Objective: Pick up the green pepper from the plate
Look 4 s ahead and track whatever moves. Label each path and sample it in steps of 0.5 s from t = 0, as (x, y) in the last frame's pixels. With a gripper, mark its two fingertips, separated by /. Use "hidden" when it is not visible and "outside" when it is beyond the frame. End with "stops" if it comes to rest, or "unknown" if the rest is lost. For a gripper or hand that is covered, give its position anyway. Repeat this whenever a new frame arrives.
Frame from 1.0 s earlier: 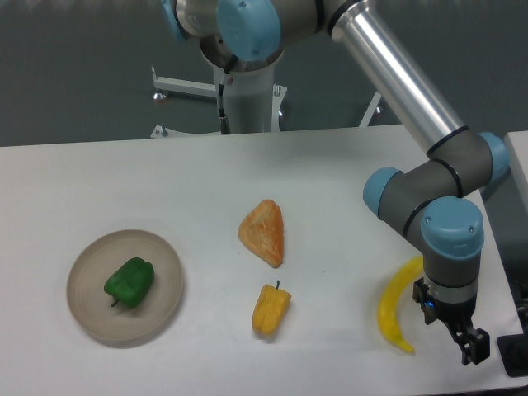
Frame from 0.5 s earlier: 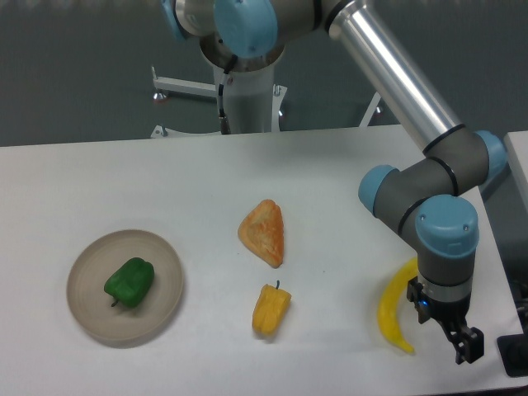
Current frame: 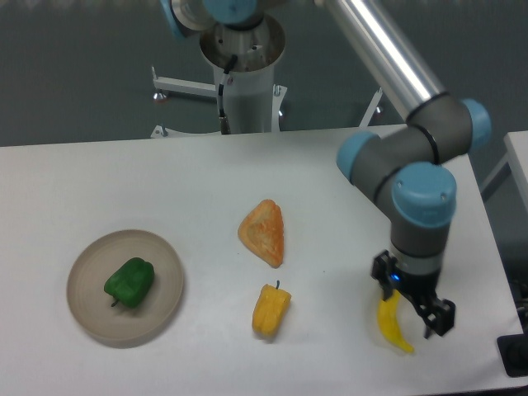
green pepper: (130, 282) (130, 282) (130, 282) (130, 282) (130, 282) (130, 282) (127, 283) (151, 280) (236, 271)
gripper: (429, 330)/(389, 295) (334, 295)/(289, 267) (223, 271)/(178, 251) (171, 278)/(128, 261) (158, 280)/(117, 262) (152, 279)/(113, 261) (143, 278)/(122, 268) (156, 276)/(140, 268) (254, 263)/(238, 254)

